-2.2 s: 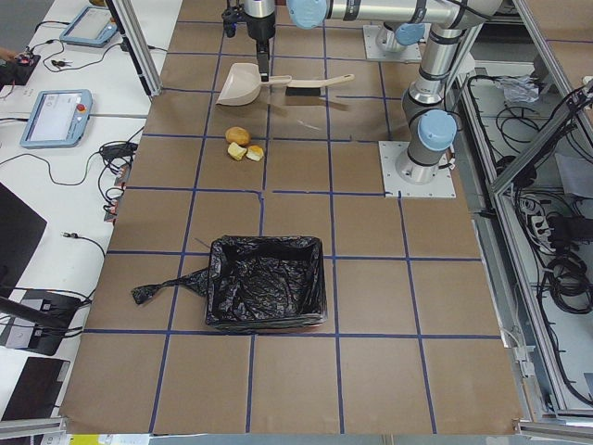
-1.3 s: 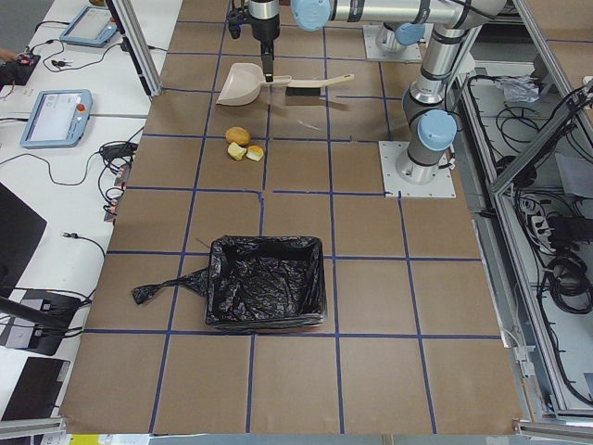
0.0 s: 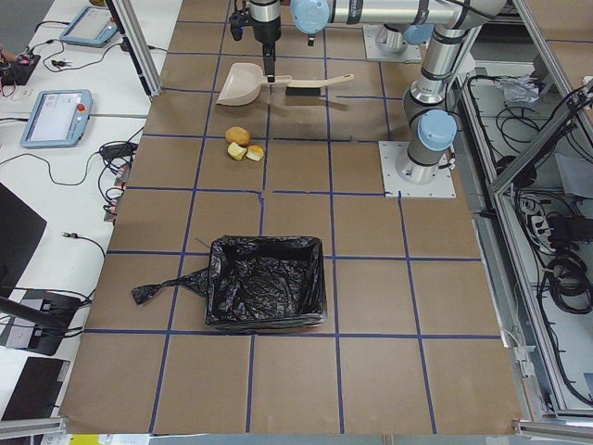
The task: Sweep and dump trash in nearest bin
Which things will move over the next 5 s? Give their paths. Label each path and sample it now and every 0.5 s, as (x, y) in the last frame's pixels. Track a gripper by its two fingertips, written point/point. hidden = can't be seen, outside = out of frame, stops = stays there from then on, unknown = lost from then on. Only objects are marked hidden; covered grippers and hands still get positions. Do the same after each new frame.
beige dustpan: (245, 84) (245, 84) (245, 84) (245, 84) (245, 84) (245, 84) (245, 84) (245, 84) (244, 84) (240, 83) (232, 82)
robot's left gripper: (272, 83)/(272, 64) (281, 82)/(284, 64) (280, 84)/(284, 66) (272, 80)/(277, 63) (272, 79)/(276, 62) (278, 81)/(281, 65) (280, 86)/(282, 70) (281, 88)/(283, 74) (281, 87)/(282, 80) (278, 84)/(278, 78) (269, 74)/(270, 69)
robot's right gripper: (310, 49)/(311, 38) (327, 69)/(326, 58) (336, 78)/(334, 66) (340, 82)/(338, 71) (336, 90)/(335, 78) (334, 90)/(333, 79) (334, 89)/(333, 82) (334, 88)/(333, 85) (329, 85)/(329, 82) stops

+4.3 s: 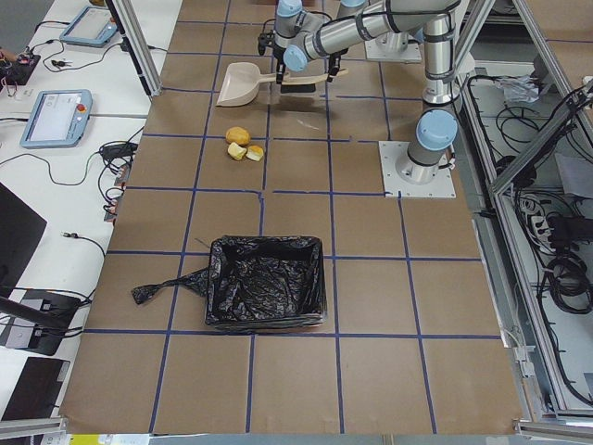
beige dustpan: (243, 83) (235, 83) (226, 82) (218, 81) (229, 109) (242, 139) (245, 160) (244, 177) (245, 186) stops
hand brush with black bristles: (307, 83) (306, 82) (306, 82) (305, 82) (290, 84) (274, 86) (260, 92) (246, 101) (241, 111) (244, 123) (247, 135)
yellow bread chunk: (236, 151) (236, 151) (236, 151) (236, 151) hidden hidden hidden hidden (236, 154) (236, 159) (236, 164)
robot's left gripper: (279, 85)/(280, 79) (272, 78)/(273, 73) (261, 72)/(262, 66) (256, 84)/(259, 78) (265, 108)/(270, 103) (272, 151)/(280, 145) (267, 195)/(277, 190) (256, 212)/(265, 208) stops
robot's right gripper: (328, 83)/(328, 80) (328, 83)/(328, 80) (327, 83)/(327, 79) (326, 82)/(326, 79) (312, 81)/(312, 78) (298, 86)/(298, 82) (277, 89)/(277, 85) (262, 99)/(262, 95) (262, 110)/(261, 106) (268, 123)/(268, 119) (272, 133)/(272, 128)

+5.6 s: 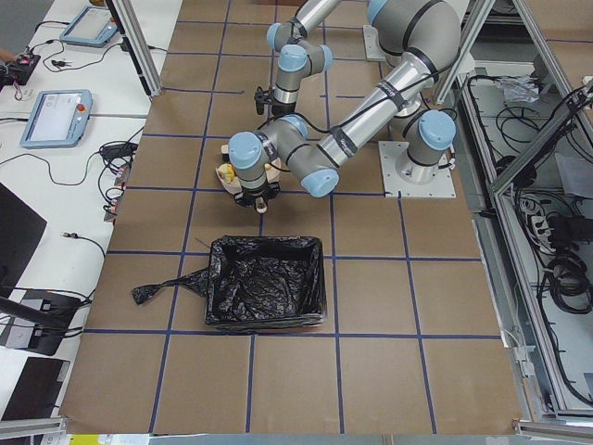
beige dustpan: (246, 181) (246, 179) (244, 178) (242, 177) (239, 175) (234, 174) (231, 180) (229, 188) (233, 201) (258, 229) (284, 256)
hand brush with black bristles: (250, 148) (256, 152) (252, 143) (246, 132) (241, 121) (236, 105) (253, 88) (279, 71) (302, 59) (310, 69) (318, 79)
oval orange-brown bread roll: hidden (240, 172) (239, 171) (239, 169) (238, 167) (234, 162) (232, 168) (231, 179) (236, 194) (269, 223) (301, 253)
yellow bread chunk: (228, 172) (227, 172) (225, 170) (224, 169) (222, 167) (215, 166) (209, 175) (205, 189) (207, 207) (234, 241) (261, 276)
pale bread chunk with orange crust: (263, 167) (266, 169) hidden hidden hidden (247, 152) (245, 158) (242, 166) (244, 178) (266, 204) (287, 231)
robot's left gripper: (257, 208)/(266, 205) (256, 207)/(266, 204) (256, 206)/(265, 203) (255, 205)/(264, 202) (253, 201)/(262, 198) (249, 200)/(259, 196) (248, 202)/(257, 198) (253, 213)/(262, 208) (274, 237)/(282, 229) (315, 267)/(321, 256) (350, 289)/(354, 277)
robot's right gripper: (276, 146)/(276, 142) (282, 151)/(282, 146) (285, 148)/(284, 144) (277, 130)/(276, 126) (266, 119)/(265, 115) (255, 104)/(255, 100) (271, 84)/(271, 80) (296, 69)/(296, 64) (326, 58)/(327, 54) (341, 67)/(341, 63) (342, 78)/(342, 75)

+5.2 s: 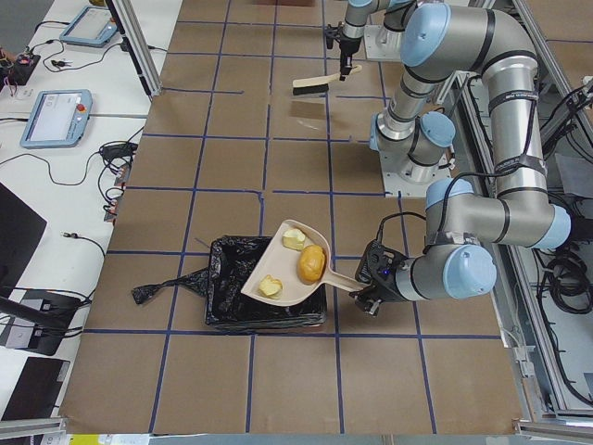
beige dustpan: (292, 265) (293, 278) (294, 291) (295, 299) (295, 302) (290, 291) (284, 278) (278, 265) (255, 225) (227, 177) (212, 137)
oval orange-brown bread roll: (311, 262) (311, 272) (311, 281) (312, 286) (312, 287) (302, 294) (289, 302) (276, 310) stops
yellow bread chunk: (270, 286) (261, 287) (253, 288) (247, 289) stops
pale bread chunk with orange crust: (294, 239) (296, 251) (299, 263) (302, 270) (304, 273) hidden hidden hidden hidden (275, 265) (275, 265)
robot's left gripper: (352, 295)/(357, 283) (349, 308)/(354, 297) (341, 313)/(348, 302) (349, 318)/(355, 308) (343, 316)/(351, 307) (330, 304)/(339, 295) (328, 302)/(337, 293) (326, 273)/(336, 266) (285, 224)/(296, 218) (254, 177)/(265, 173) (243, 138)/(252, 133)
robot's right gripper: (341, 82)/(340, 78) (336, 83)/(335, 79) (332, 81)/(332, 77) (333, 82)/(332, 79) (333, 85)/(333, 81) (334, 86)/(333, 79) (326, 82)/(325, 69) (305, 63)/(306, 50) (285, 35)/(287, 22) (266, 5)/outside outside

